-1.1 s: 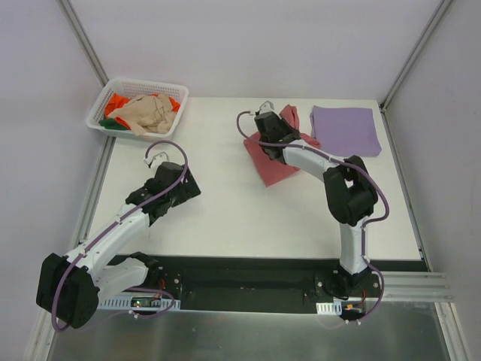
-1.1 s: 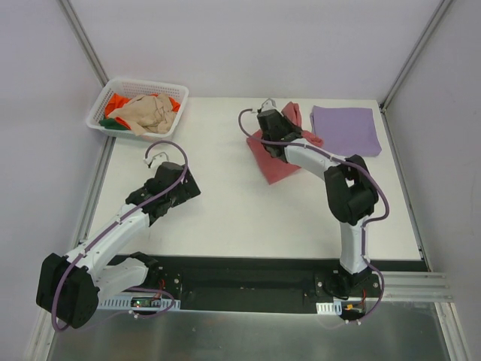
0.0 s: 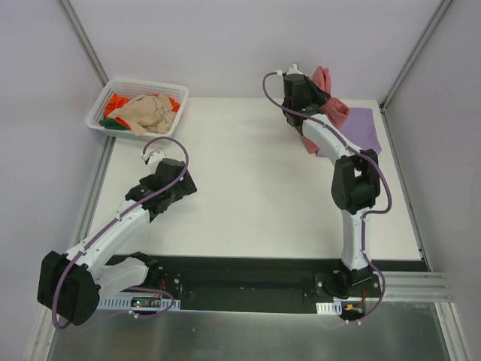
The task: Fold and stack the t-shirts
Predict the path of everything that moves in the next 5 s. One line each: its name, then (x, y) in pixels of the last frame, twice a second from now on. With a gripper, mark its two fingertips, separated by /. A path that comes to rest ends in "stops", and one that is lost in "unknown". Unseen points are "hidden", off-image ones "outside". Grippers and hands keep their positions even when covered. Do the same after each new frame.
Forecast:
red t-shirt: (322, 114) (329, 111) (337, 110) (336, 111) (324, 104) (321, 105) (326, 111) (332, 114) (340, 123) (342, 126) (343, 127)
robot's right gripper: (329, 96)/(329, 95) (336, 94)/(336, 94) (347, 94)/(347, 94) (344, 95)/(344, 95) (333, 90)/(333, 90) (334, 87)/(334, 87) (337, 94)/(337, 94) (345, 96)/(345, 96) (356, 106)/(356, 106) (361, 111)/(362, 111) (355, 115)/(378, 112)

